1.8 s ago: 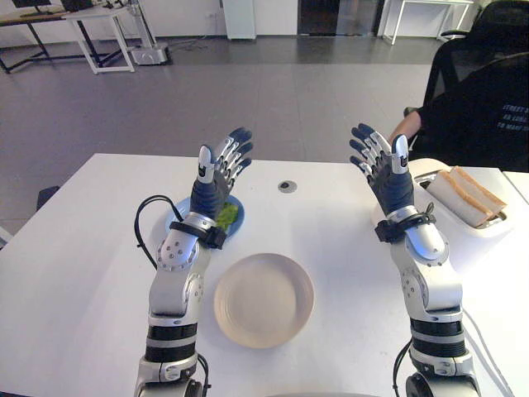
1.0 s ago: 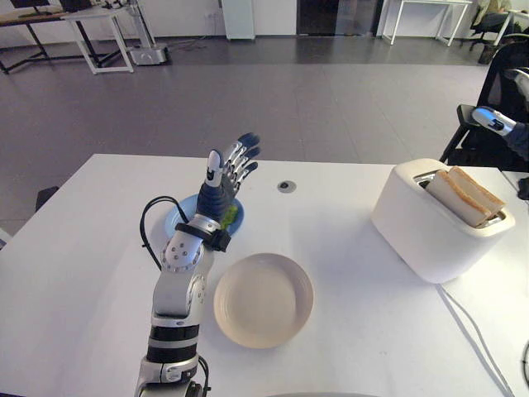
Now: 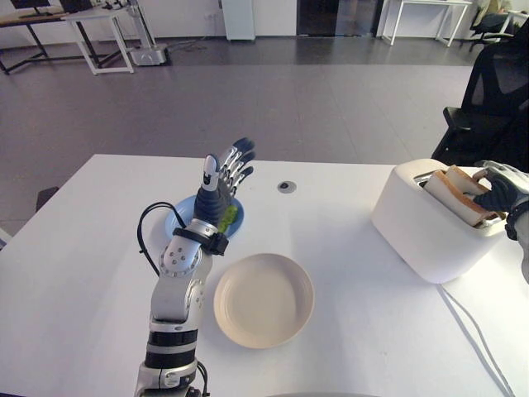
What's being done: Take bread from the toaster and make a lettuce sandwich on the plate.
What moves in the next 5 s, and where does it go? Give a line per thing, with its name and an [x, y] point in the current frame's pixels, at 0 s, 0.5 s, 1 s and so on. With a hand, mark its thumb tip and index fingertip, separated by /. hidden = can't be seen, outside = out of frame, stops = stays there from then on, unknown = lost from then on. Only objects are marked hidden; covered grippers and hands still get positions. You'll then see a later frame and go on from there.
slice of white bread: [467, 203] [378, 155] [274, 277] [270, 287] [267, 297] stops
green lettuce leaf: [213, 219] [213, 219] [213, 219] [213, 219] [213, 219] [213, 217] [212, 215] [214, 215] [215, 215] [235, 234] [255, 253]
left robot hand: [212, 156]/[247, 139] [205, 155]/[241, 138] [152, 124]/[167, 101] [181, 175]/[179, 153] [209, 226]/[191, 205] [208, 220]/[200, 196] [198, 198]/[208, 171] [229, 213]/[210, 185] [222, 229]/[209, 210] [238, 245]/[235, 222] [255, 262]/[260, 234]
right robot hand: [467, 195]/[474, 176] [388, 148]/[388, 109] [274, 261]/[260, 236] [280, 235]/[263, 211] [286, 209]/[265, 186] [287, 205]/[266, 182] [285, 206]/[267, 184] [283, 206]/[267, 184] [283, 208]/[265, 184] [285, 205]/[268, 183] [287, 203]/[271, 181]

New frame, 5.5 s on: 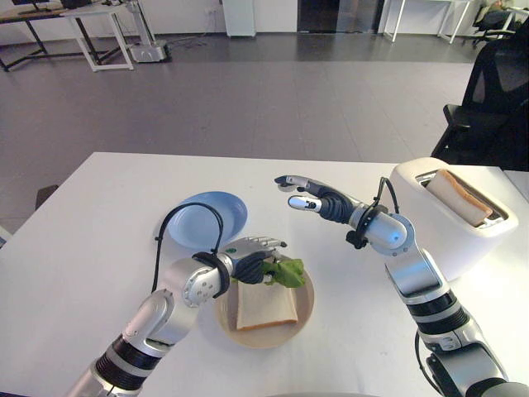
slice of white bread: [453, 209] [453, 209] [453, 209] [453, 209] [453, 209] [453, 209] [428, 220] [364, 248] [301, 275] [272, 286] [267, 287]
green lettuce leaf: [274, 272] [277, 278] [279, 285] [285, 300] [288, 304] [288, 304] [288, 304] [288, 304] [288, 304] [286, 304] [283, 304]
left robot hand: [272, 278]/[286, 246] [277, 285]/[281, 251] [282, 292]/[276, 256] [279, 314]/[278, 274] [284, 295]/[286, 247] [261, 240]/[261, 200] [245, 206]/[243, 171] [241, 204]/[238, 169] [236, 202]/[233, 167] [242, 220]/[245, 189] [256, 251]/[269, 227]
right robot hand: [288, 201]/[274, 180] [295, 195]/[283, 173] [302, 189]/[291, 165] [299, 191]/[288, 168] [295, 194]/[284, 171] [384, 180]/[400, 157] [414, 185]/[438, 163] [352, 220]/[360, 200] [291, 254]/[281, 236] [266, 268]/[251, 251] [267, 269]/[254, 251]

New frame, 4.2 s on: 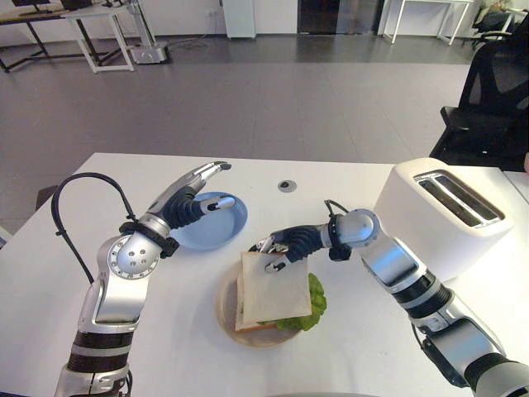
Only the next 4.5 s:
slice of white bread: [264, 301] [263, 299] [262, 297] [261, 294] [256, 278] [256, 276] [256, 276] [256, 276] [290, 241] [304, 222]
slice of white bread: [275, 286] [270, 286] [265, 287] [260, 287] [257, 273] [256, 270] [256, 270] [256, 270] [290, 234] [304, 214]
green lettuce leaf: [288, 304] [285, 304] [282, 304] [279, 304] [276, 291] [277, 289] [277, 289] [277, 289] [309, 243] [322, 218]
beige round plate: [264, 300] [263, 298] [262, 296] [260, 294] [260, 280] [260, 278] [260, 278] [260, 278] [290, 239] [303, 217]
left robot hand: [234, 201]/[231, 166] [247, 232]/[255, 204] [261, 264]/[279, 242] [274, 295]/[303, 280] [246, 237]/[280, 244] [203, 188]/[263, 189] [159, 265]/[161, 278] [207, 315]/[212, 313] [264, 271]/[269, 272] [294, 228]/[298, 226]
right robot hand: [266, 268]/[250, 251] [266, 269]/[253, 251] [267, 270]/[256, 252] [267, 270]/[259, 252] [255, 174]/[244, 175] [303, 142]/[275, 146] [354, 256]/[354, 266] [341, 352]/[333, 349] [318, 289]/[314, 292] [311, 246]/[308, 252]

